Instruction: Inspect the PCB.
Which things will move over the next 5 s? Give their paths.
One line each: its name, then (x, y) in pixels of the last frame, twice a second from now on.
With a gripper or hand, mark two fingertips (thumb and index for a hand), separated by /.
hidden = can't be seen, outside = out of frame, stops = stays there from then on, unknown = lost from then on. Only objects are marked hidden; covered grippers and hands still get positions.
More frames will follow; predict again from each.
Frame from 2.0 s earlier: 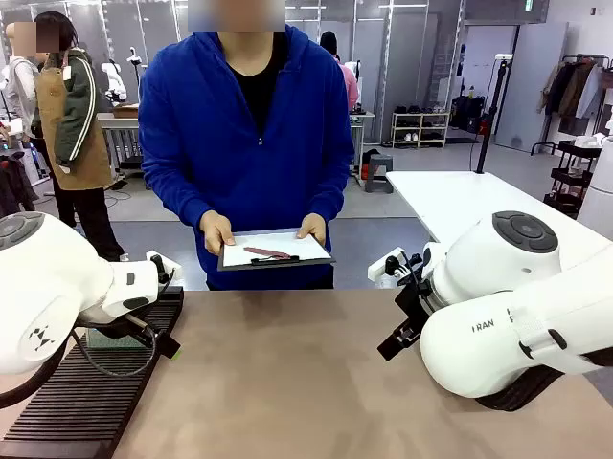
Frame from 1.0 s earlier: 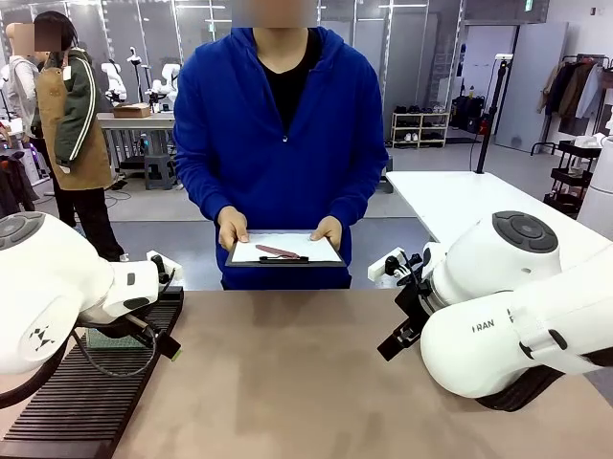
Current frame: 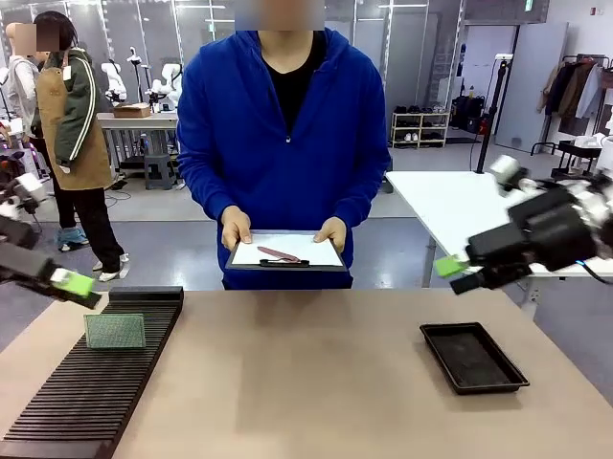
robot's left gripper: (88, 292)/(98, 303) outside/(18, 347) outside outside outside outside (22, 305)/(28, 266) (25, 310)/(30, 272) (23, 298)/(39, 257) (52, 308)/(74, 275) (80, 319)/(103, 292)
robot's right gripper: (455, 288)/(443, 267) (574, 304)/(589, 267) outside stops

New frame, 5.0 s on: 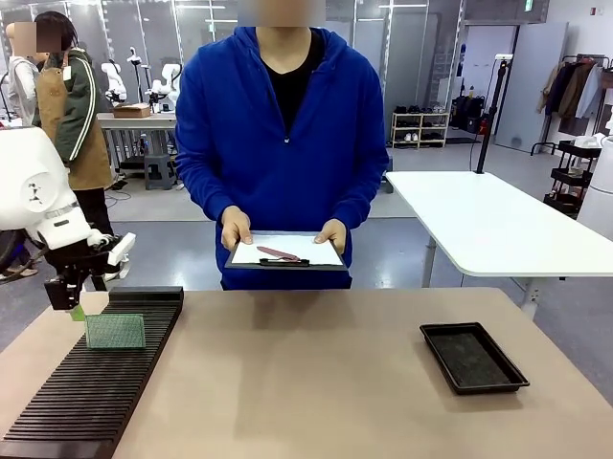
green circuit board: (115, 331) (115, 331) (115, 331) (115, 331) (114, 332) (113, 318) (112, 304) (114, 297) (120, 300) (142, 287) (172, 272)
robot's left gripper: (80, 319)/(103, 292) (81, 334)/(104, 308) (94, 334)/(97, 330) (92, 335)/(94, 333) (90, 336)/(90, 336) (86, 326)/(86, 325) (68, 307)/(69, 306) (103, 323)/(104, 323) (104, 324)/(104, 323) (128, 311)/(128, 312) (165, 289)/(165, 290)

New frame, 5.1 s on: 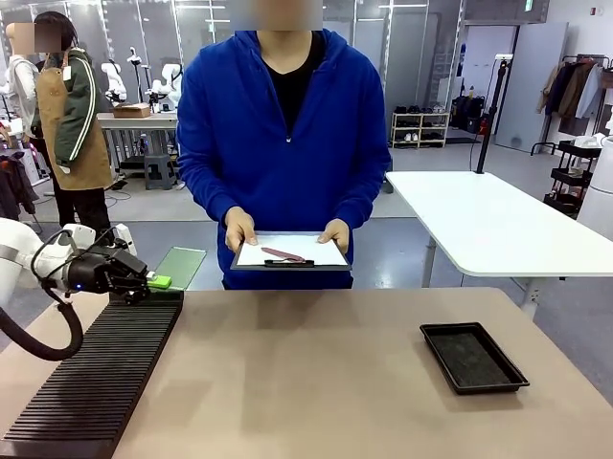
green circuit board: (178, 269) (189, 271) (189, 271) (189, 271) (189, 271) (189, 271) (189, 271) (189, 271) (189, 271) (193, 266) (200, 257)
clipboard with white paper: (290, 251) (292, 250) (294, 249) (296, 249) (298, 249) (302, 248) (314, 243) (316, 242) (313, 244) (307, 245) (301, 246)
dark red pen: (284, 254) (284, 253) (287, 253) (289, 253) (291, 252) (295, 251) (306, 245) (312, 243) (307, 247) (299, 249) (293, 249)
hand on the left: (254, 243)/(246, 251) (256, 242)/(248, 251) (250, 239)/(247, 251) (245, 236)/(245, 251) (232, 238)/(236, 255) (196, 255)/(201, 268) (196, 259)/(199, 271) (196, 259)/(199, 271) (196, 259)/(199, 271) (201, 255)/(201, 265) (208, 247)/(203, 256)
hand on the right: (320, 241)/(330, 251) (322, 240)/(332, 249) (324, 240)/(334, 248) (326, 239)/(336, 248) (328, 239)/(339, 247) (332, 237)/(344, 245) (341, 229)/(351, 239) (339, 227)/(351, 236) (338, 229)/(349, 238) (335, 231)/(347, 241) (332, 233)/(344, 242)
robot's left gripper: (170, 285)/(171, 286) (184, 285)/(185, 286) (184, 285)/(184, 286) (184, 285)/(184, 286) (184, 285)/(184, 286) (184, 285)/(184, 286) (184, 285)/(184, 286) (184, 285)/(184, 286) (184, 284)/(184, 287) (177, 270)/(182, 299) (174, 268)/(180, 300)

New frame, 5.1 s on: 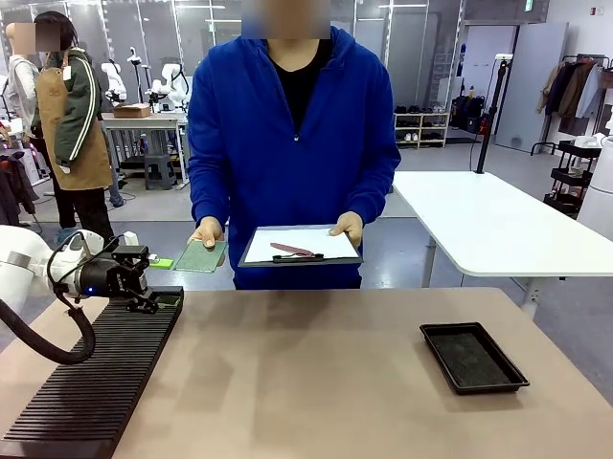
green circuit board: (201, 255) (215, 233) (244, 196) (270, 173) (286, 170) (292, 171) (295, 168) (299, 164) (300, 176) (299, 168) (299, 162)
hand on the left: (210, 246)/(204, 254) (223, 223)/(217, 232) (248, 187)/(245, 199) (264, 167)/(262, 179) (271, 165)/(271, 178) (276, 163)/(279, 176) (278, 158)/(287, 171) (275, 161)/(284, 166) (276, 172)/(283, 169) (278, 170)/(285, 170) (286, 170)/(291, 178)
robot's left gripper: (173, 267)/(180, 301) (173, 267)/(179, 301) (173, 267)/(179, 301) (148, 263)/(159, 300) (56, 293)/(77, 336) (30, 323)/(56, 367) stops

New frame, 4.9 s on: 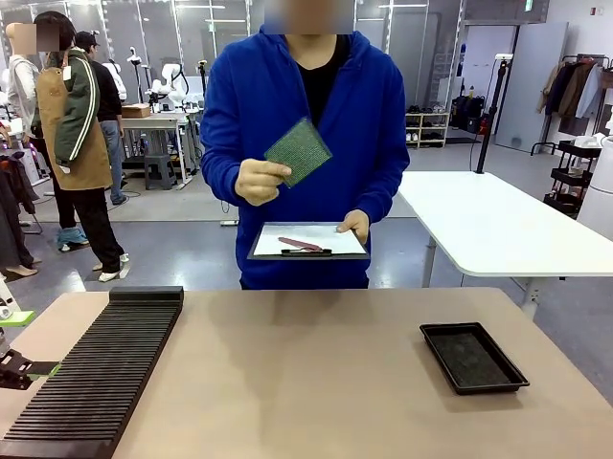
green circuit board: (298, 153) (306, 199) (304, 225) (303, 228) (307, 232) (317, 235) (321, 233) stops
hand on the left: (284, 164)/(290, 171) (297, 193)/(297, 204) (300, 212)/(298, 222) (300, 216)/(298, 227) (307, 220)/(305, 230) (317, 222)/(313, 233) (321, 221)/(316, 232) stops
robot's right gripper: outside outside outside outside (605, 348)/outside (528, 308)/(544, 261) (443, 282)/(448, 231) (386, 269)/(385, 216) (343, 265)/(339, 214) (329, 263)/(325, 220) (323, 252)/(321, 229)

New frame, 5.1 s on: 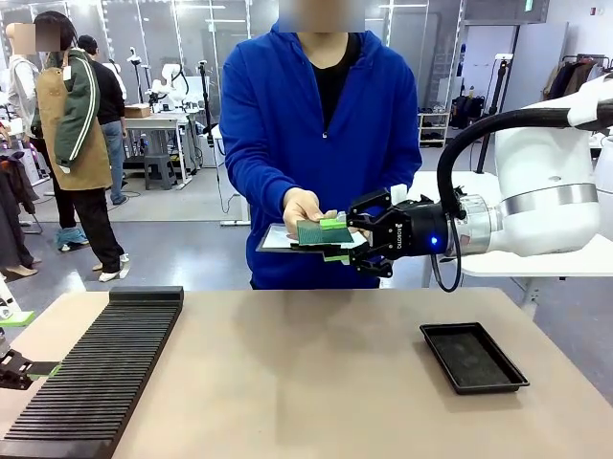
green circuit board: (325, 232) (323, 229) (323, 228) (323, 228) (323, 228) (323, 228) (323, 228) (323, 228) (323, 228) (351, 242) (394, 264)
hand on the left: (321, 218)/(314, 231) (322, 216)/(314, 230) (323, 212)/(314, 229) (323, 212)/(314, 229) (323, 213)/(314, 229) (322, 213)/(314, 230) (316, 206)/(311, 232) (307, 197)/(307, 236) (303, 198)/(306, 238) (296, 194)/(308, 237) (290, 189)/(310, 236)
robot's right gripper: (321, 246)/(320, 233) (319, 236)/(319, 232) (319, 233)/(319, 231) (319, 234)/(319, 232) (319, 234)/(319, 232) (319, 234)/(319, 233) (319, 234)/(319, 232) (319, 234)/(319, 232) (319, 234)/(319, 232) (332, 240)/(332, 238) (424, 284)/(424, 282)

